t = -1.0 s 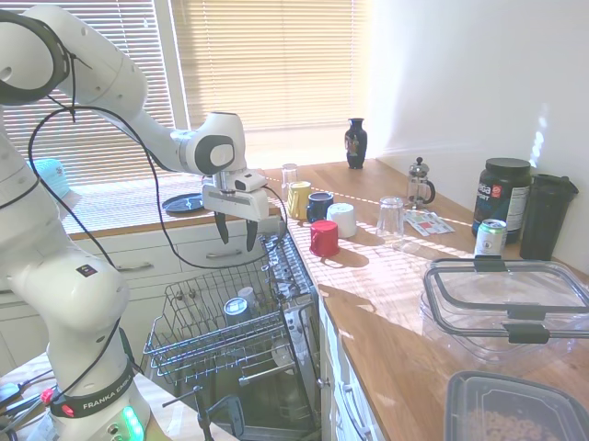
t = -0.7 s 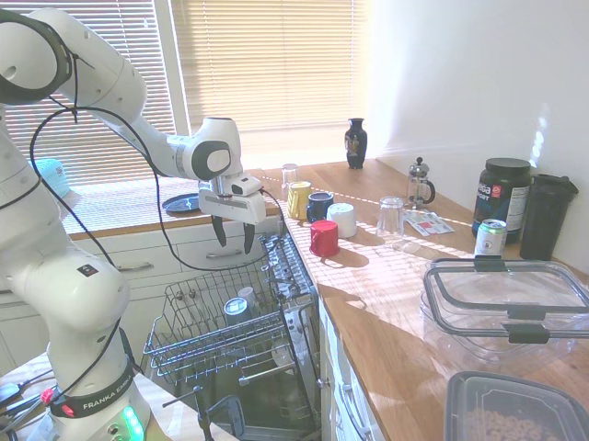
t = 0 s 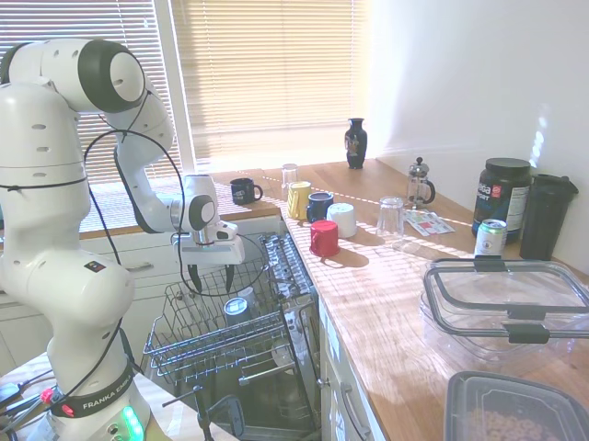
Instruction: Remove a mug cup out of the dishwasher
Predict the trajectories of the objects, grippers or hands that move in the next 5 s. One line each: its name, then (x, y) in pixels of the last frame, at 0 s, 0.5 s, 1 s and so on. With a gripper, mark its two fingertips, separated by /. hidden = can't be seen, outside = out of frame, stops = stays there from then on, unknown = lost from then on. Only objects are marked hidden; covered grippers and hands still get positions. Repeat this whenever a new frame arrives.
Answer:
dark blue-gray mug: (237, 315) (237, 315) (237, 315) (238, 315) (238, 315) (238, 313) (236, 310) (240, 295) (253, 260) (265, 225) (283, 213)
gripper: (228, 290)/(203, 290) (242, 310)/(217, 313) (251, 322)/(227, 325) (254, 325)/(230, 328) (248, 329)/(232, 331) (246, 330)/(238, 331) (239, 330)/(238, 330) (232, 307)/(232, 307) (232, 268)/(232, 268) (255, 235)/(254, 235) (285, 226)/(285, 226)

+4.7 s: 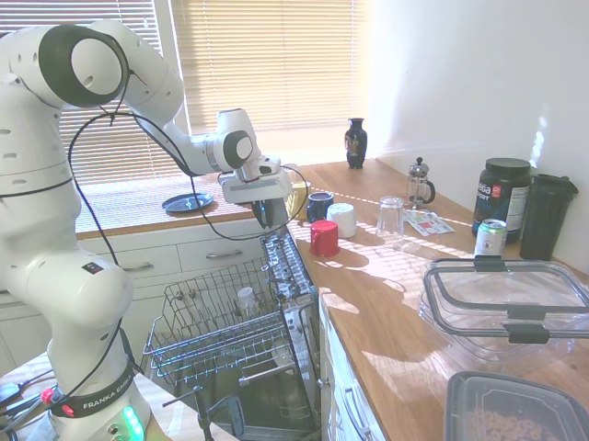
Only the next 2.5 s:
dark blue-gray mug: (270, 211) (291, 214) (306, 220) (314, 224) stops
gripper: (269, 226)/(269, 226) (295, 227)/(294, 227) (303, 237)/(302, 237) (313, 236)/(312, 236) (314, 237)/(313, 237) (315, 225)/(301, 225)

